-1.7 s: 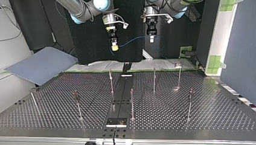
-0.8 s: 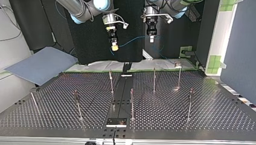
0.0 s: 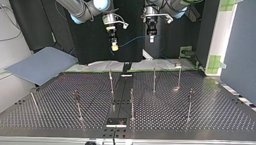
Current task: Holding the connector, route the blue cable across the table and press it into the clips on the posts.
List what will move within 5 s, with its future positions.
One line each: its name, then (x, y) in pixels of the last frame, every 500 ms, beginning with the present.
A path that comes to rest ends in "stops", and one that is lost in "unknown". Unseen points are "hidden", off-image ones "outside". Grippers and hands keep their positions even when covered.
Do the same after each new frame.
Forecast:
blue cable with connector: (144, 37) (144, 37) (144, 37) (144, 37) (144, 37) (144, 37) (144, 37) (143, 36) (144, 34) (145, 38) (148, 44)
robot's left gripper: (151, 41) (151, 41) (151, 41) (151, 41) (151, 41) (151, 42) (151, 42) (152, 39) (153, 36) (154, 42) (161, 45)
robot's right gripper: (115, 48) (115, 48) (115, 48) (115, 48) (115, 48) (115, 48) (115, 48) (113, 44) (113, 43) (118, 48) (121, 58)

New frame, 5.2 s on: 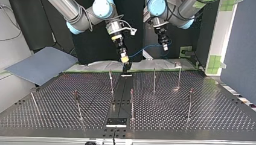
blue cable with connector: (150, 46) (156, 48) (160, 52) (161, 56) (162, 60) (165, 67) (169, 72) (172, 77) (174, 82) (178, 87) (182, 89)
robot's left gripper: (165, 49) (181, 52) (181, 57) (183, 62) (189, 68) (194, 78) (201, 85) (202, 92) (207, 96) (212, 101) (214, 102)
robot's right gripper: (125, 59) (133, 61) (140, 65) (142, 70) (145, 76) (148, 79) (151, 84) (154, 88) (154, 91) (154, 93) (159, 94)

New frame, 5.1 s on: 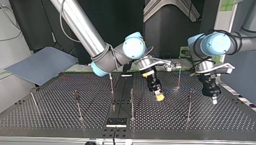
blue cable with connector: (182, 89) (182, 91) (182, 93) (180, 95) (179, 95) stops
robot's left gripper: (215, 103) (218, 104) (215, 107) (210, 109) (209, 105) (210, 102) (201, 89) (199, 81) (192, 77) (187, 81) (186, 87)
robot's right gripper: (159, 95) (157, 97) (156, 97) (152, 99) (152, 98) (153, 98) (153, 98) (151, 98) stops

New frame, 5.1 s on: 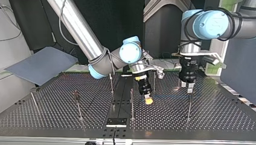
blue cable with connector: (177, 95) (177, 95) (177, 95) (177, 96) (177, 96) (176, 95) (176, 89) (174, 78) (173, 69) (172, 68) (170, 66)
robot's left gripper: (186, 88) (184, 92) (183, 97) (179, 101) (177, 103) (178, 101) (179, 91) (176, 79) (170, 68) (170, 61) (169, 63)
robot's right gripper: (149, 98) (149, 98) (148, 99) (148, 98) (148, 98) (148, 98) (149, 95) (146, 88) (147, 82) (144, 76) (140, 69)

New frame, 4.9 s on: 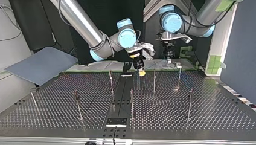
blue cable with connector: (171, 66) (169, 65) (168, 65) (167, 67) (166, 68) (165, 72) (163, 76) (162, 77) (162, 77) (162, 75) (163, 72)
robot's left gripper: (169, 62) (166, 64) (163, 66) (163, 69) (164, 70) (164, 76) (166, 81) (167, 86) (169, 86) (171, 80) (167, 72)
robot's right gripper: (141, 71) (138, 65) (138, 68) (136, 70) (134, 70) (130, 72) (127, 74) (125, 77) (125, 79) (123, 79) (120, 80)

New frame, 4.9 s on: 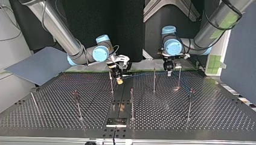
blue cable with connector: (163, 73) (164, 69) (164, 68) (164, 67) (164, 67) (164, 67) (164, 68) (164, 68) (164, 68) (164, 68) (163, 70)
robot's left gripper: (168, 73) (163, 67) (158, 65) (147, 65) (145, 71) (143, 73) (145, 77) (146, 77) (147, 77) (149, 75) (148, 77)

